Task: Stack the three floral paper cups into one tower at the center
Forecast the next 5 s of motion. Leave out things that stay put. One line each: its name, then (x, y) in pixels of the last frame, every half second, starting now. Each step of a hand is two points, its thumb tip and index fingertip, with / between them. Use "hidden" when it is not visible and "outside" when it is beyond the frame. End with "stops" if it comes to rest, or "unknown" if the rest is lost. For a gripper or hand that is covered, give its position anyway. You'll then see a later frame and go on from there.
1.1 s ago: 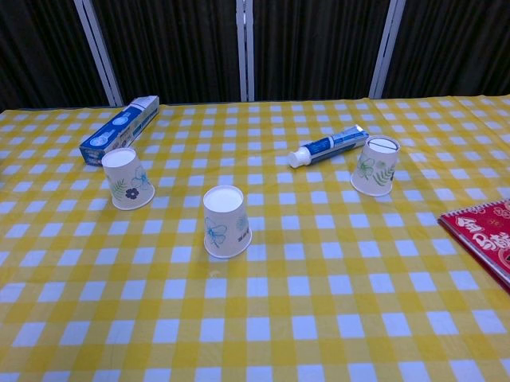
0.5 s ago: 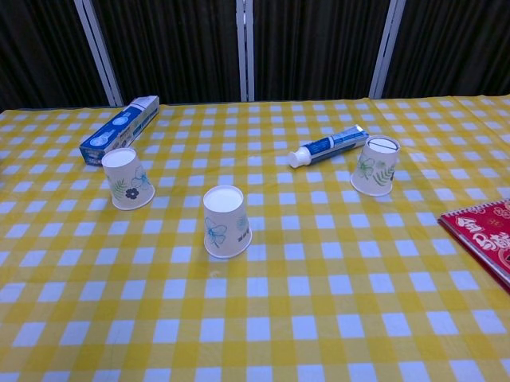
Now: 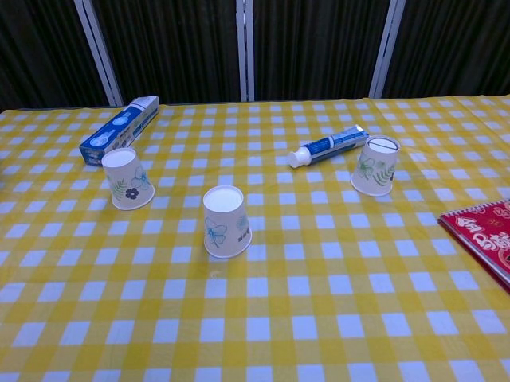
paper cup with dark flower and fern print: (128, 179) (128, 179) (128, 179) (133, 174) (154, 157) (208, 146) (208, 165) (210, 182) (224, 212) stops
left robot hand: outside (40, 160)/(74, 112) (92, 176)/(126, 127) (116, 166)/(138, 143) (135, 148)/(159, 122) (182, 136)/(213, 103) (182, 154)/(214, 124) (185, 173)/(221, 142) (153, 172)/(196, 89) outside outside

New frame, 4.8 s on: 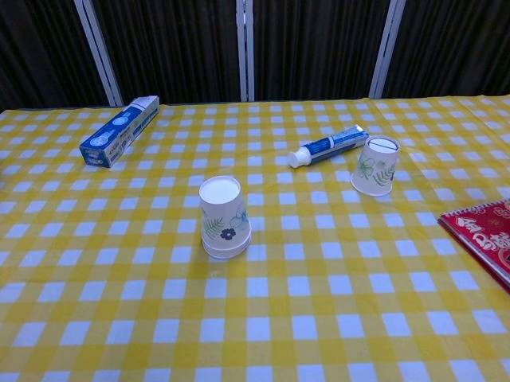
green floral paper cup with black-lined base: (375, 166) (375, 166) (375, 166) (375, 166) (375, 170) (335, 150) (278, 138) (248, 152) (238, 166) (228, 197) (224, 211)
right robot hand: outside (409, 132)/(385, 95) (396, 163)/(370, 123) (390, 168)/(367, 138) (381, 168)/(368, 146) (344, 148)/(326, 124) (292, 136)/(266, 105) (259, 152)/(237, 122) (246, 161)/(223, 127) (231, 164)/(199, 107) (262, 156)/(225, 88)

